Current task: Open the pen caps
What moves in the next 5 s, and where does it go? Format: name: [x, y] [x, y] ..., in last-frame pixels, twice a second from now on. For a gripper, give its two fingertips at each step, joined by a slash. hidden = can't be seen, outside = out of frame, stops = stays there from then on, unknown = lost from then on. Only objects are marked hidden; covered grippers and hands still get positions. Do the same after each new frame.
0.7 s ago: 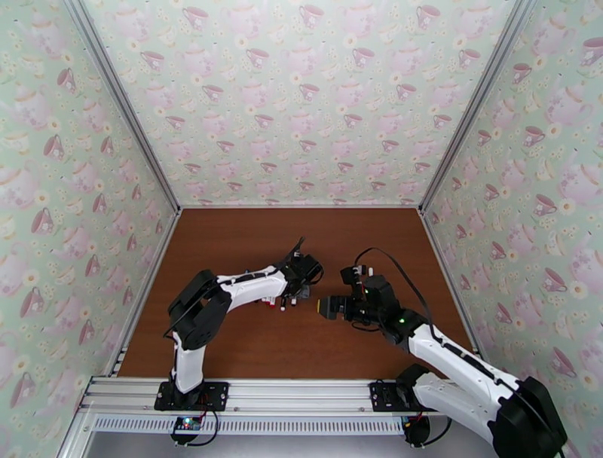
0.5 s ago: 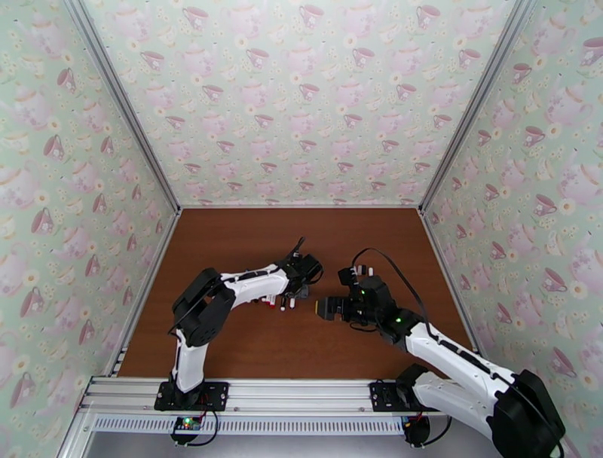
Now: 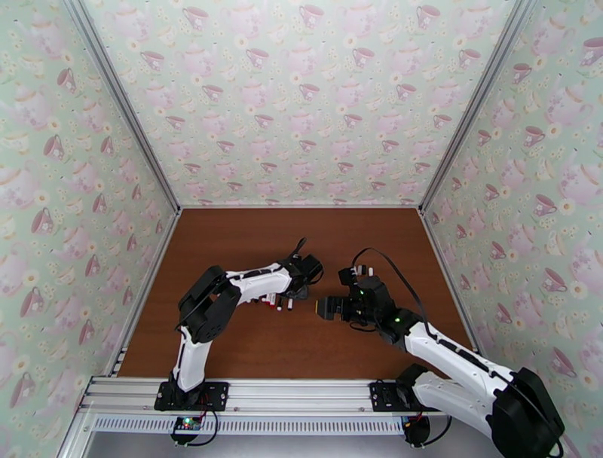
left gripper: [285, 290]/[299, 290] [279, 285]/[295, 285] [269, 279]/[287, 279] [252, 272]/[270, 272] [215, 270]/[236, 270] [196, 266]/[223, 266] [193, 263]/[225, 263] [197, 261]/[228, 261] stops
right gripper: [316, 309]/[319, 297] [316, 309]/[320, 297] [317, 308]/[322, 295] [318, 305]/[325, 292] [323, 300]/[334, 286] [329, 293]/[345, 280] [336, 284]/[356, 275] [343, 273]/[368, 267] [351, 266]/[380, 262] [359, 260]/[391, 257] [364, 257]/[398, 256]

